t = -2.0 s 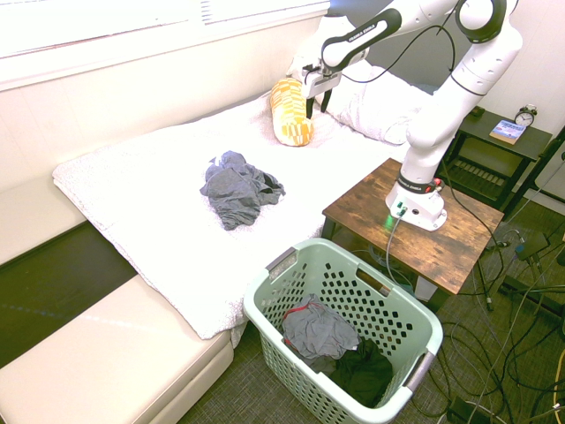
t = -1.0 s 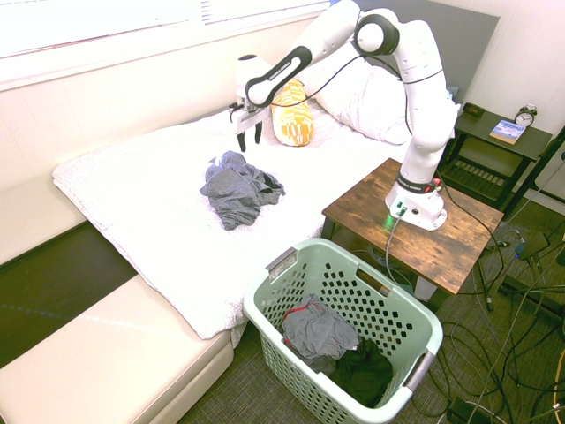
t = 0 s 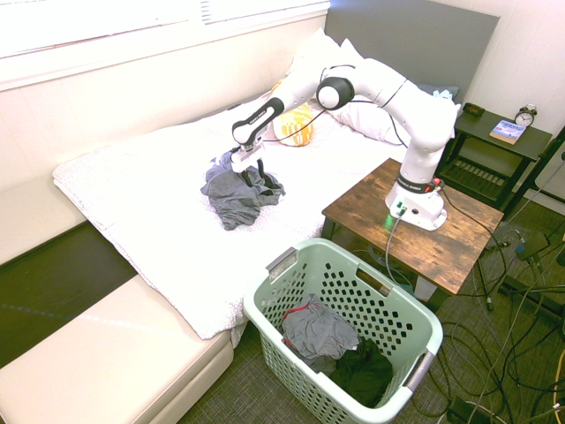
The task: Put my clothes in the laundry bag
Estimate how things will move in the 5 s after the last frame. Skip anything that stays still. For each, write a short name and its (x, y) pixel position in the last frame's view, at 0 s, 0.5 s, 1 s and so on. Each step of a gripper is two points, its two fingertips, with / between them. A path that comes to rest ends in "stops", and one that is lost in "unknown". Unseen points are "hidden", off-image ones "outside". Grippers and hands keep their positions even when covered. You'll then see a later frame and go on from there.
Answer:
gray shirt: (240, 189) (240, 189) (241, 190) (241, 190) (241, 190) (241, 190) (240, 190) (245, 194) (278, 221) (312, 248) (308, 261)
robot gripper: (251, 186)/(263, 178) (252, 190)/(264, 182) (253, 194)/(265, 185) (254, 196)/(264, 189) (256, 192)/(260, 190) (253, 184)/(256, 181) (250, 175)/(253, 173) (253, 176)/(256, 173) (303, 216)/(304, 211) (373, 254)/(373, 249) (367, 254)/(366, 244)

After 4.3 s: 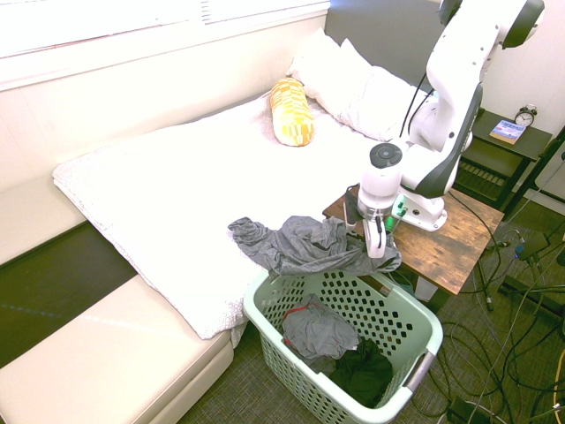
gray shirt: (313, 247) (311, 248) (301, 295) stops
robot gripper: (374, 254)/(374, 250) (369, 254)/(369, 247) (361, 253)/(360, 237) (310, 245)/(313, 228) (262, 237)/(267, 222) (265, 240)/(267, 225) (268, 244)/(267, 228) (269, 246)/(267, 230) (269, 245)/(267, 233) (269, 240)/(268, 237) (280, 232)/(279, 228)

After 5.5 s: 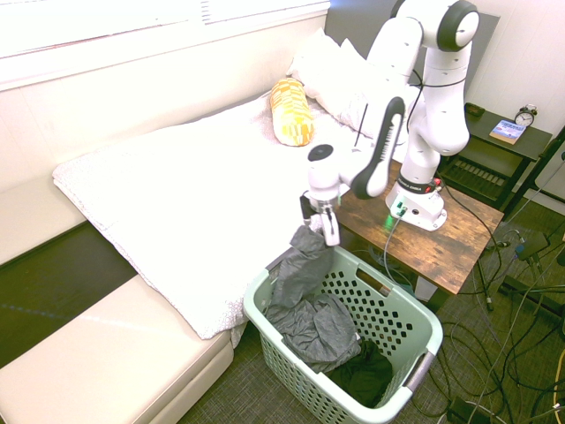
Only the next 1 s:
gray shirt: (310, 308) (313, 318) (316, 327)
robot gripper: (329, 246)/(328, 242) (343, 257)/(337, 248) (355, 266)/(345, 253)

